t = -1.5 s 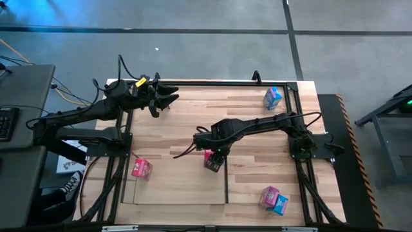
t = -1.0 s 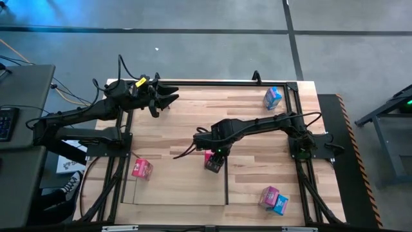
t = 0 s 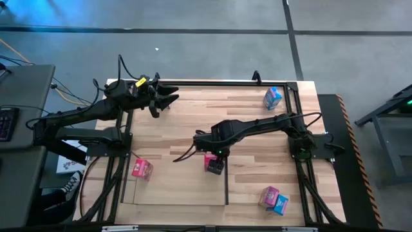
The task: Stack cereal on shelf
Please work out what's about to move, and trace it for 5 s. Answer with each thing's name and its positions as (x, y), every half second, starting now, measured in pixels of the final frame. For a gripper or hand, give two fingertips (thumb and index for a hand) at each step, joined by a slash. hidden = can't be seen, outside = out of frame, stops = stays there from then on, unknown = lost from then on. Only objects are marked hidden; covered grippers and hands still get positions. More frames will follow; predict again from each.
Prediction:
robot's left gripper: (178, 88)/(179, 95) (178, 88)/(179, 95) (178, 88)/(179, 95) (173, 103)/(176, 108) (153, 127)/(159, 133) (148, 159)/(156, 166) (142, 165)/(152, 170) (139, 165)/(148, 170) (136, 163)/(145, 167) stops
robot's right gripper: (216, 166)/(220, 154) (215, 166)/(216, 152) (222, 156)/(223, 141) (230, 149)/(233, 135) (234, 131)/(240, 119) (233, 129)/(239, 116) stops

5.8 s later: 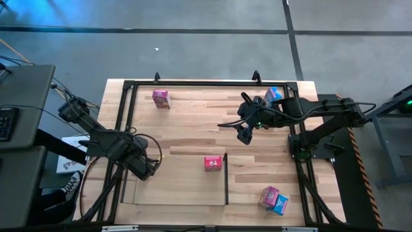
pink cereal box: hidden hidden hidden hidden hidden hidden (194, 180) (205, 179) stops
robot's left gripper: (134, 163)/(145, 167) (134, 162)/(145, 166) (133, 165)/(144, 169) (138, 168)/(148, 171) (142, 169)/(148, 171) (166, 168)/(167, 174) (192, 172)/(191, 179) (203, 173)/(202, 180) (206, 175)/(205, 182) (209, 176)/(207, 183) (210, 175)/(208, 184)
robot's right gripper: (233, 127)/(239, 114) (233, 127)/(239, 114) (233, 127)/(239, 114) (233, 127)/(239, 114) (233, 126)/(239, 114) (233, 125)/(239, 112) (229, 120)/(236, 107) (234, 109)/(239, 97) (236, 104)/(242, 93) stops

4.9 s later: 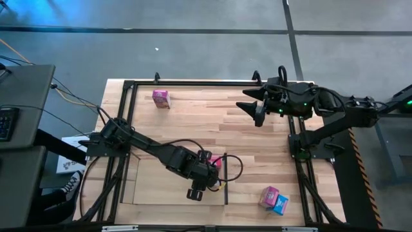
robot's left gripper: (210, 175)/(208, 184) (213, 173)/(211, 184) (184, 171)/(184, 172) (188, 184)/(188, 184) (195, 183)/(195, 183) (203, 179)/(203, 179) (187, 169)/(187, 169) (172, 128)/(172, 128) (174, 115)/(174, 115) (173, 111)/(173, 111) (173, 109)/(173, 109)
robot's right gripper: (236, 103)/(242, 93) (236, 103)/(242, 93) (236, 104)/(242, 94) (236, 105)/(242, 94) (237, 104)/(243, 94) (237, 105)/(243, 94) (238, 101)/(245, 90) (245, 90)/(256, 85) (270, 81)/(284, 77) (267, 88)/(279, 86) (268, 94)/(279, 91)

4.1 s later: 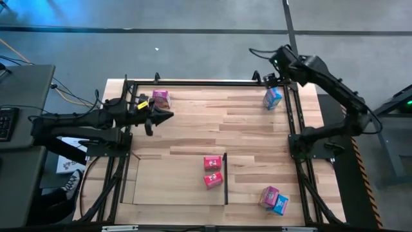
blue cereal box: (272, 98) (272, 98) (272, 98) (272, 97) (261, 95) (222, 109) (188, 152) (188, 166) stops
robot's left gripper: (174, 114)/(174, 114) (173, 110)/(173, 110) (173, 109)/(173, 109) (173, 108)/(173, 108) (172, 106)/(172, 106) (169, 95)/(169, 95) (170, 97)/(170, 97) stops
robot's right gripper: (273, 79)/(286, 76) (268, 87)/(280, 84) (266, 96)/(277, 93) (266, 97)/(274, 95) (261, 87)/(264, 86) (221, 108)/(223, 105) (184, 153)/(185, 148) (185, 168)/(185, 163) (189, 167)/(189, 162) (188, 167)/(189, 162) (188, 172)/(189, 162)

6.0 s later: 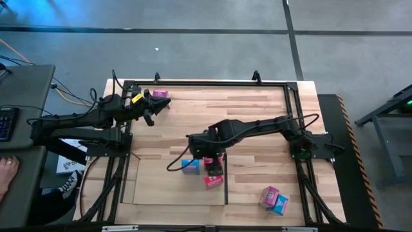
human hand on the left: (0, 165)/(3, 157) (0, 165)/(3, 157) (0, 164)/(3, 158) (0, 163)/(4, 161) (0, 162)/(6, 164) stops
robot's left gripper: (171, 99)/(171, 99) (171, 99)/(171, 99) (170, 99)/(170, 99) (170, 96)/(170, 98) (159, 95)/(166, 99) (159, 87)/(164, 95) (158, 90)/(161, 98) (159, 88)/(161, 97) stops
robot's right gripper: (208, 167)/(207, 153) (220, 154)/(220, 139) (240, 156)/(240, 145) (240, 153)/(241, 142) (239, 150)/(241, 139) (237, 136)/(241, 127) (232, 138)/(238, 128) (232, 142)/(237, 133) stops

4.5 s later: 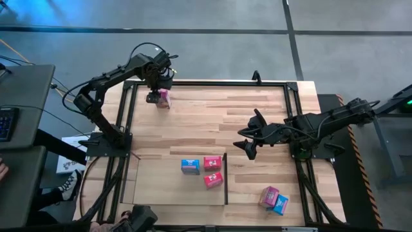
purple cereal box: (162, 99) (162, 99) (162, 99) (162, 99) (162, 99) (162, 99) (164, 99) (167, 99) (167, 128) (158, 160) (160, 163)
robot's left gripper: (161, 89)/(159, 97) (161, 90)/(160, 98) (163, 93)/(162, 101) (163, 94)/(162, 102) (163, 95)/(162, 101) (162, 95)/(161, 100) (164, 86)/(164, 90) (167, 95)/(168, 100) (163, 123)/(163, 129) (154, 158)/(153, 163) (155, 164)/(154, 169)

